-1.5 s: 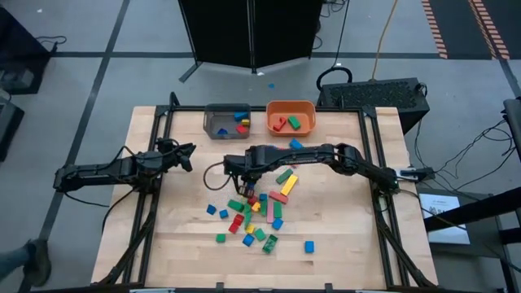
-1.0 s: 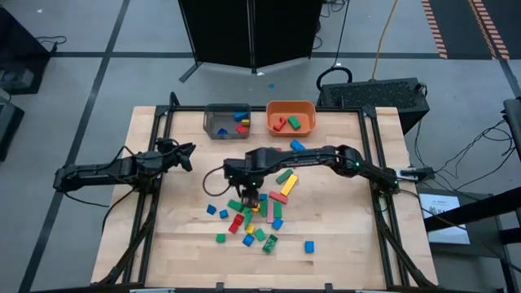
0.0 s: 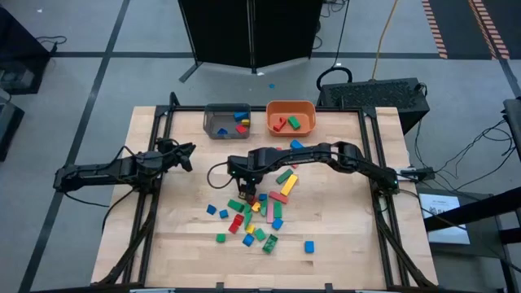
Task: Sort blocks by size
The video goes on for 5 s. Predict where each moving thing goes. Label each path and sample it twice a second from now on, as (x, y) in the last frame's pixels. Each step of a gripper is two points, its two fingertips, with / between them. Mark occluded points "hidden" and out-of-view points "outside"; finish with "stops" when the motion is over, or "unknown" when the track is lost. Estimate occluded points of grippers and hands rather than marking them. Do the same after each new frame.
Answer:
small blue cube: hidden hidden hidden hidden (207, 144) (196, 144) (186, 143) hidden hidden hidden (193, 185)
robot's left gripper: (192, 144)/(195, 146) (192, 144)/(195, 146) (192, 144)/(195, 146) (192, 144)/(195, 146) (192, 144)/(195, 146) (189, 142)/(192, 144) (177, 140)/(177, 140) (174, 130)/(174, 130) (184, 135)/(184, 135) (216, 154)/(216, 154) (216, 155)/(216, 155)
robot's right gripper: (246, 189)/(250, 178) (246, 187)/(249, 179) (246, 185)/(247, 181) (227, 159)/(228, 157) (225, 115)/(226, 114) (215, 140)/(215, 137) (223, 129)/(223, 125) (233, 126)/(234, 123) (236, 138)/(236, 135) (235, 149)/(235, 146) (235, 150)/(235, 146)

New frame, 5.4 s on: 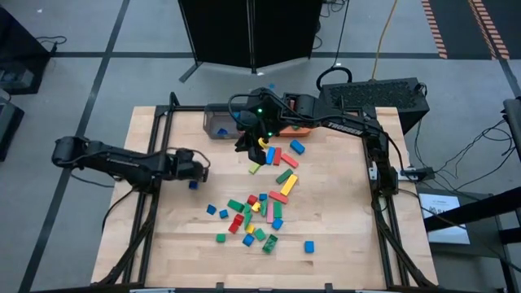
small blue cube: (193, 185) hidden (217, 196) stops
robot's left gripper: (194, 170)/(194, 170) (199, 185)/(199, 185) (227, 176)/(227, 176) (193, 138)/(193, 138) (184, 137)/(184, 137) (185, 138)/(185, 138) stops
robot's right gripper: (235, 150)/(235, 147) (235, 152)/(235, 149) (238, 156)/(237, 153) (249, 178)/(249, 178) (223, 194)/(223, 191) (212, 201)/(212, 183) (217, 196)/(218, 179) (219, 201)/(219, 185) (215, 199)/(215, 183) (212, 200)/(211, 183) (212, 203)/(210, 186)

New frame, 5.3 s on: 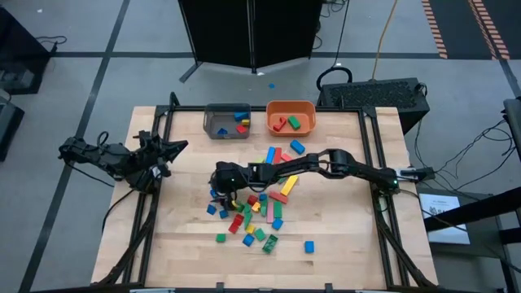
small blue cube: (215, 194) (214, 191) (214, 191) (203, 163) (221, 115) hidden hidden hidden (221, 129) stops
robot's right gripper: (210, 199)/(208, 182) (212, 202)/(210, 185) (213, 196)/(213, 189) (201, 162)/(202, 156) (220, 119)/(223, 114) (216, 126)/(222, 116) (209, 190)/(207, 176) (207, 213)/(201, 199) (211, 219)/(206, 206) (212, 210)/(211, 206) (210, 198)/(210, 198)

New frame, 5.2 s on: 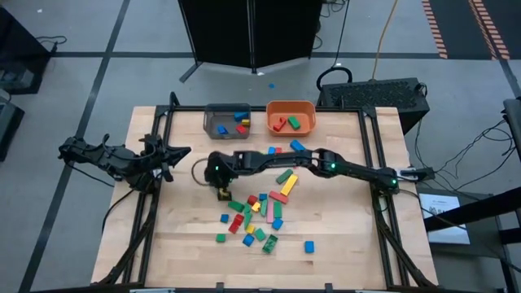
green rectangular block: (235, 205) (235, 205) (235, 205) (235, 205) (235, 205) hidden hidden hidden hidden hidden (221, 123)
robot's right gripper: (210, 183)/(210, 183) (212, 138)/(212, 138) (225, 116)/(226, 115) (215, 144)/(215, 136) (230, 198)/(229, 186) (233, 211)/(236, 197) (238, 210)/(241, 197) (238, 204)/(239, 199) (234, 180)/(236, 175) (236, 123)/(239, 119) (233, 126)/(240, 115)

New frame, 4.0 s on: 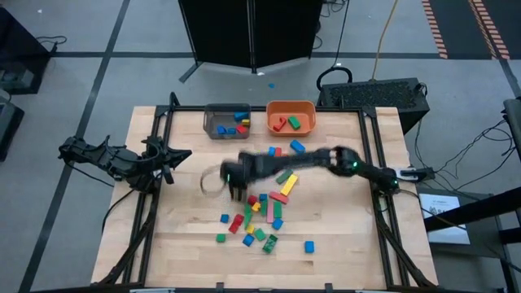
robot's right gripper: (234, 180)/(236, 175) (236, 123)/(239, 119) (233, 126)/(240, 115) (216, 195)/(216, 181) (214, 216)/(216, 201) (224, 220)/(228, 207) (222, 218)/(224, 206) (224, 211)/(225, 205) (211, 151)/(213, 145) (227, 123)/(232, 114) (219, 160)/(222, 149)

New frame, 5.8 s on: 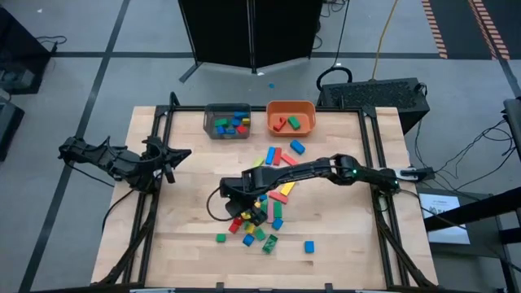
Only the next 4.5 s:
green rectangular block: (247, 219) hidden hidden hidden (225, 127) hidden hidden (233, 123) stops
small red cube: (239, 219) hidden hidden (224, 211) stops
robot's right gripper: (245, 221)/(235, 208) (247, 220)/(239, 209) (241, 214)/(239, 210) (234, 193)/(233, 189) (227, 137)/(227, 133) (229, 120)/(235, 110) (222, 173)/(222, 162) (220, 207)/(212, 195) (222, 212)/(213, 202) (225, 215)/(216, 205)

